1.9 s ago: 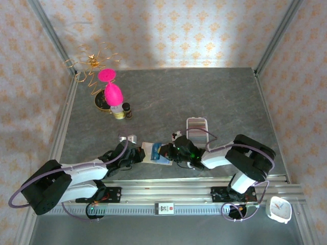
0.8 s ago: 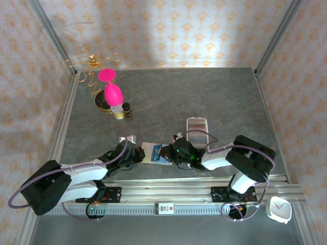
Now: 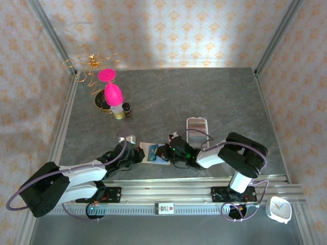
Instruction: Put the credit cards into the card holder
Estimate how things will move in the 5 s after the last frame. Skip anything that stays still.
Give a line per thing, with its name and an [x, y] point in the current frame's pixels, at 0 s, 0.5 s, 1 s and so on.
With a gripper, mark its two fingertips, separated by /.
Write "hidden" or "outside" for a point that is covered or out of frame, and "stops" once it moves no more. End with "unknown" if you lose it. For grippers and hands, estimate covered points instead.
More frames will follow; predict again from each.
robot's right gripper: [156, 152]/[156, 152] [156, 152]/[156, 152] [153, 151]/[154, 151] [153, 150]/[156, 150] [153, 150]/[154, 150] [153, 150]/[156, 150] [159, 150]/[166, 150] [162, 151]/[168, 152] [161, 152]/[168, 153] [155, 151]/[162, 153] [150, 150]/[156, 151]

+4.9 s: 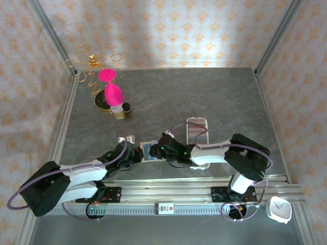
robot's left gripper: [143, 152]/[143, 152] [142, 152]/[142, 152] [142, 152]/[142, 152] [142, 152]/[142, 152] [142, 152]/[142, 152] [141, 152]/[142, 152] [137, 145]/[140, 145] [142, 143]/[146, 142] [142, 145]/[146, 144] stops
robot's right gripper: [151, 150]/[158, 152] [149, 150]/[155, 151] [147, 150]/[153, 151] [144, 148]/[151, 150] [143, 146]/[151, 148] [156, 143]/[164, 145] [168, 127]/[178, 124] [182, 155]/[189, 134] [199, 156]/[198, 137] [195, 158]/[193, 140] [196, 154]/[194, 140]

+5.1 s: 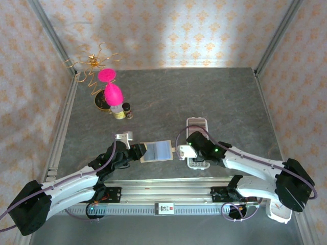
blue credit card: [197, 156] hidden hidden hidden hidden hidden hidden [160, 145] [159, 147] stops
robot's left gripper: [142, 146]/[146, 145] [142, 147]/[146, 146] [142, 147]/[146, 146] [142, 147]/[145, 146] [142, 147]/[145, 146] [140, 146]/[144, 146] [138, 148]/[144, 146] [137, 151]/[144, 149] [138, 152]/[144, 151] stops
robot's right gripper: [195, 152]/[194, 141] [196, 151]/[195, 144] [196, 150]/[196, 147] [196, 150]/[196, 149] [198, 151]/[198, 151] [190, 140]/[190, 139] [168, 134]/[168, 134] [163, 142]/[163, 142] [161, 143]/[161, 143] [162, 145]/[162, 145] [160, 146]/[161, 146]

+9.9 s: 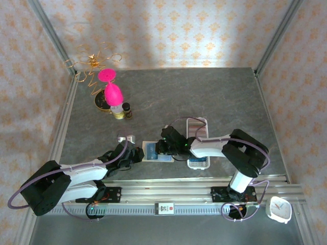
robot's right gripper: [156, 148]/[158, 148] [159, 148]/[161, 148] [159, 151]/[159, 151] [154, 151]/[154, 151] [159, 151]/[159, 151] [157, 152]/[157, 152] [159, 149]/[160, 149] [167, 152]/[171, 152] [162, 151]/[168, 152] [156, 152]/[163, 152] [155, 151]/[161, 152]

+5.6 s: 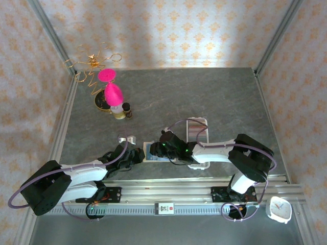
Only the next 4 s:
robot's right gripper: [151, 149]/[158, 150] [148, 148]/[155, 149] [153, 136]/[160, 136] [176, 144]/[186, 129] [198, 155]/[201, 136] [198, 158]/[198, 139] [197, 156]/[196, 140] [196, 152]/[196, 142] [196, 151]/[196, 144]

